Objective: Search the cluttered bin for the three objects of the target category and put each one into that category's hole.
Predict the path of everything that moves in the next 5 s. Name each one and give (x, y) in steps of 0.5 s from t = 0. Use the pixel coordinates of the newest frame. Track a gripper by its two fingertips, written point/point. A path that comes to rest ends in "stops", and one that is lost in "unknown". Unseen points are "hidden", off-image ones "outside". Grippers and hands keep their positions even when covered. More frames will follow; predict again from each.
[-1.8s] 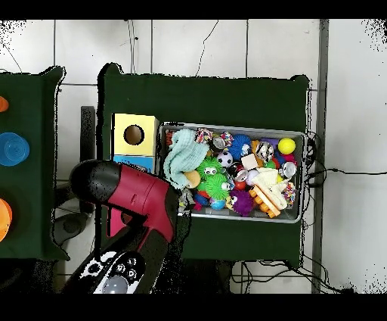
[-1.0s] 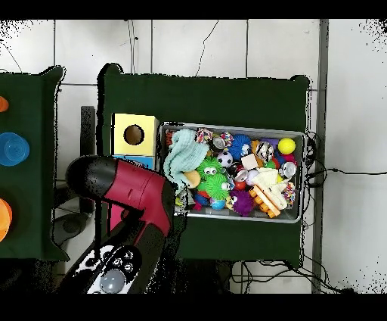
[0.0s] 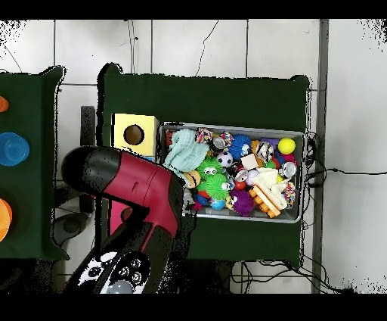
gripper: (137, 180)/(136, 185) (135, 174)/(134, 179) (137, 174)/(136, 179) (137, 172)/(136, 176) (129, 166)/(128, 169) (128, 164)/(128, 164) (128, 164)/(128, 164) (127, 164)/(127, 164) (128, 162)/(128, 162) (129, 152)/(129, 152) (142, 144)/(142, 144)

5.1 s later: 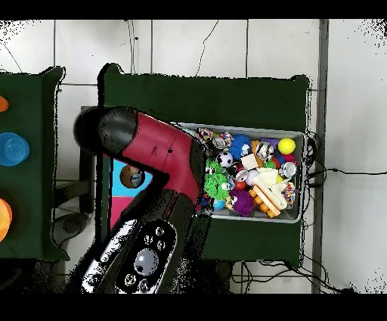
gripper: (146, 143)/(146, 143) (205, 137)/(205, 137) (229, 144)/(226, 149) (224, 145)/(220, 158) (228, 146)/(225, 159) (255, 147)/(252, 159) (283, 155)/(281, 167) (268, 160)/(268, 172) (258, 159)/(258, 172) (277, 167)/(275, 179) (271, 174)/(270, 185)

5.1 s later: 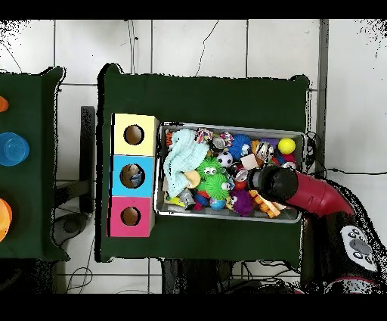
gripper: (270, 174)/(270, 185) (253, 165)/(253, 176) (231, 156)/(231, 168) (215, 153)/(215, 164) (206, 153)/(205, 164) (207, 150)/(207, 161) (214, 152)/(213, 162) (224, 156)/(223, 167) (211, 156)/(210, 168) (193, 160)/(192, 173) (220, 166)/(218, 178)

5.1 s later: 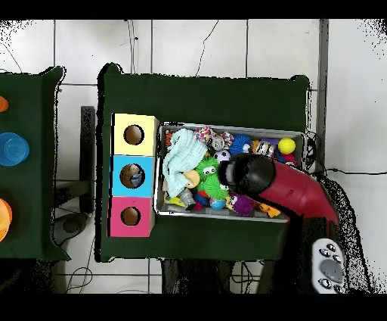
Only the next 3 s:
gripper: (244, 169)/(244, 182) (280, 168)/(285, 179) (265, 163)/(273, 172) (252, 161)/(261, 170) (258, 155)/(266, 163) (272, 163)/(283, 169) (279, 166)/(291, 169)

